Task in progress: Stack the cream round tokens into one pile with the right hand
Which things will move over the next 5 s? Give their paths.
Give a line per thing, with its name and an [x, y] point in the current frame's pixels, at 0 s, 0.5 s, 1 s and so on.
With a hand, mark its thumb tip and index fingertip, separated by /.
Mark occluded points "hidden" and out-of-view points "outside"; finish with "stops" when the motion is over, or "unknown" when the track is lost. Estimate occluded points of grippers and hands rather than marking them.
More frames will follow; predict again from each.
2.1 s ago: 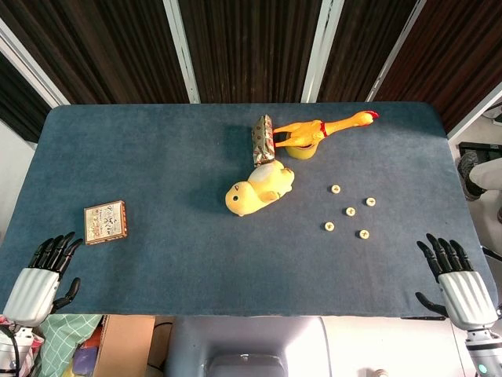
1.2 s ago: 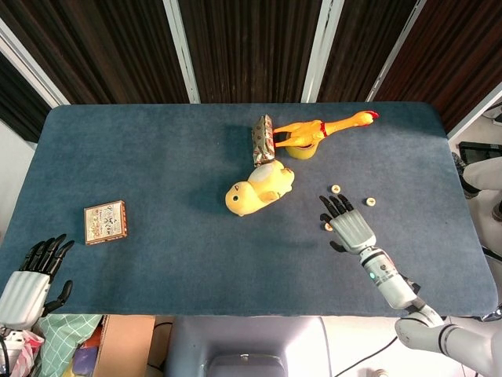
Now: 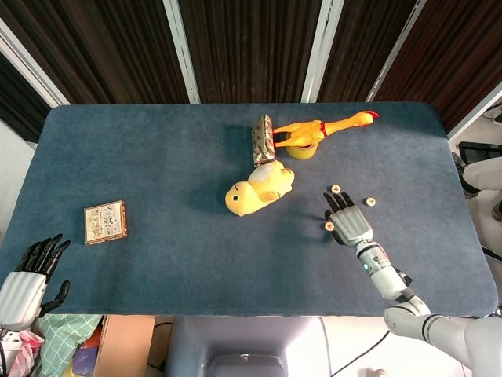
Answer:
cream round token: [329, 226] [334, 221] [349, 212] [356, 210] [352, 211] stops
right robot hand: [331, 231]/[326, 219] [336, 226]/[332, 215] [352, 218]/[348, 206] [358, 215]/[355, 202] [354, 216]/[351, 201] [354, 229]/[346, 205] [363, 254]/[352, 233] [365, 247]/[357, 229] [366, 241]/[360, 225] [365, 240]/[361, 227] [363, 235]/[361, 223]

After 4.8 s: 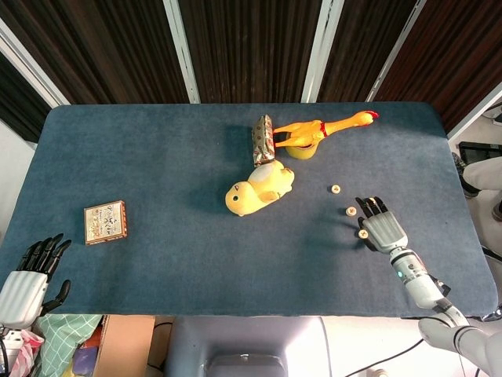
cream round token: [363, 234] [361, 221] [358, 210] [355, 208] stops
right robot hand: [365, 240]/[361, 228] [362, 227]/[360, 215] [359, 216]/[358, 204] [357, 215]/[355, 202] [358, 213]/[355, 199] [360, 213]/[355, 197] [357, 218]/[352, 201] [357, 219]/[351, 202] [369, 215]/[365, 197] [374, 211]/[371, 195] [370, 208]/[369, 196]

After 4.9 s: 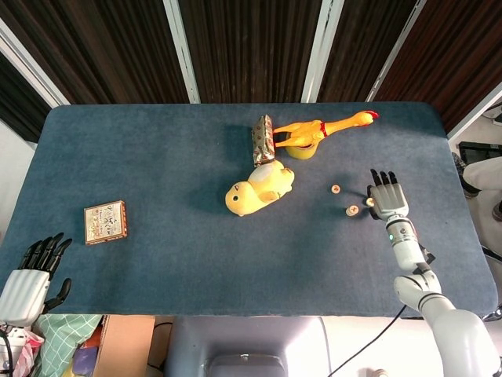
cream round token: [370, 202] [370, 202] [362, 205] [355, 208] [356, 209] [355, 209] [355, 209] hidden hidden hidden hidden
right robot hand: [370, 208]/[369, 196] [370, 207]/[369, 196] [362, 211]/[359, 200] [355, 214]/[352, 203] [358, 214]/[353, 199] [355, 205]/[350, 183] [344, 189]/[342, 170] [336, 193]/[333, 176] [334, 197]/[331, 181] stops

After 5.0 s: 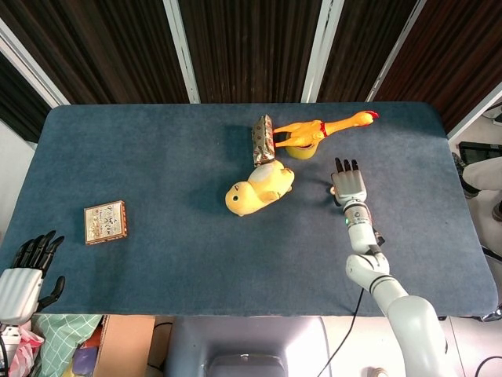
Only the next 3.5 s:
cream round token: [334, 190] [342, 202] [353, 210] [359, 209] [356, 208] stops
left robot hand: [62, 277]/[64, 236] [63, 277]/[65, 237] [65, 278]/[68, 238] [67, 278]/[69, 238] [64, 278]/[66, 237] [63, 278]/[65, 237] [61, 279]/[63, 238] [69, 281]/[73, 241]
right robot hand: [334, 196]/[333, 183] [343, 208]/[341, 196] [354, 216]/[351, 204] [360, 215]/[358, 203] [357, 214]/[354, 201] [358, 214]/[353, 194] [370, 231]/[363, 191] [399, 285]/[395, 238]

